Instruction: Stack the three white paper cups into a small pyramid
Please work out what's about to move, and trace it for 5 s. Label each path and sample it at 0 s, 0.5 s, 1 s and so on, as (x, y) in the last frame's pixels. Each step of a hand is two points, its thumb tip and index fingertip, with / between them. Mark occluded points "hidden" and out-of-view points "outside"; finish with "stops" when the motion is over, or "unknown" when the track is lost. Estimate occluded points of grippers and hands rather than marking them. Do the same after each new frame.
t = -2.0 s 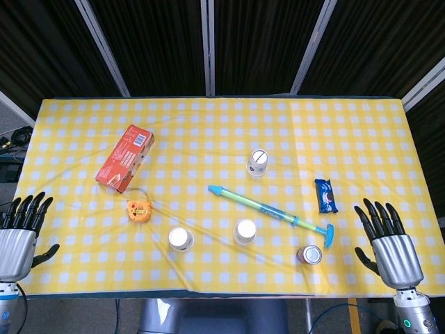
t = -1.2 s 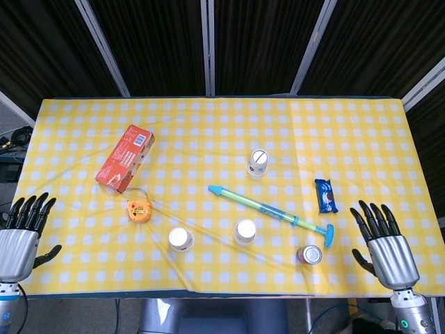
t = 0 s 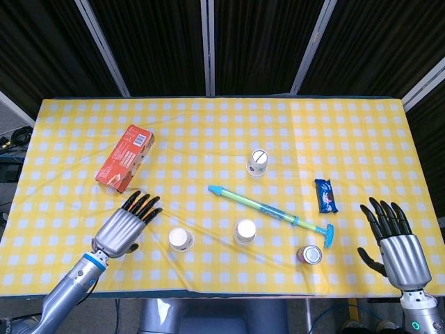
white paper cup: (181, 239) (181, 239) (181, 239) (186, 237) (198, 235) (217, 229) (227, 232) stops
left hand: (137, 246)/(161, 209) (165, 249)/(186, 220) (168, 247)/(187, 221) (175, 245)/(197, 219) (188, 241)/(209, 216) (207, 237)/(228, 211) (218, 241)/(239, 215) (214, 239)/(235, 209) (182, 227)/(202, 189) (98, 238)/(102, 193) (83, 237)/(84, 191)
right hand: (359, 248)/(361, 206) (362, 248)/(367, 205) (364, 247)/(369, 204) (366, 246)/(372, 202) (367, 246)/(375, 202) (371, 243)/(379, 198) (374, 240)/(383, 196) (370, 242)/(379, 198) (366, 244)/(371, 200) (349, 232)/(350, 188) (300, 200)/(292, 162)

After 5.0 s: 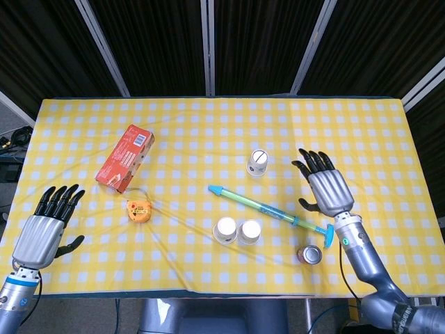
white paper cup with black line: (257, 163) (257, 163) (257, 163) (257, 163) (256, 164) (253, 163) (249, 167) (262, 197) (256, 228) (247, 229) (242, 228)
left hand: (83, 237)/(84, 191) (79, 235)/(79, 188) stops
right hand: (300, 200)/(292, 162) (274, 185)/(267, 150) (270, 181)/(266, 149) (261, 173)/(255, 144) (260, 170)/(255, 148) (257, 168)/(252, 148) (256, 173)/(249, 151) (272, 207)/(262, 182) (267, 237)/(255, 213) (257, 237)/(245, 214) (252, 236)/(240, 214)

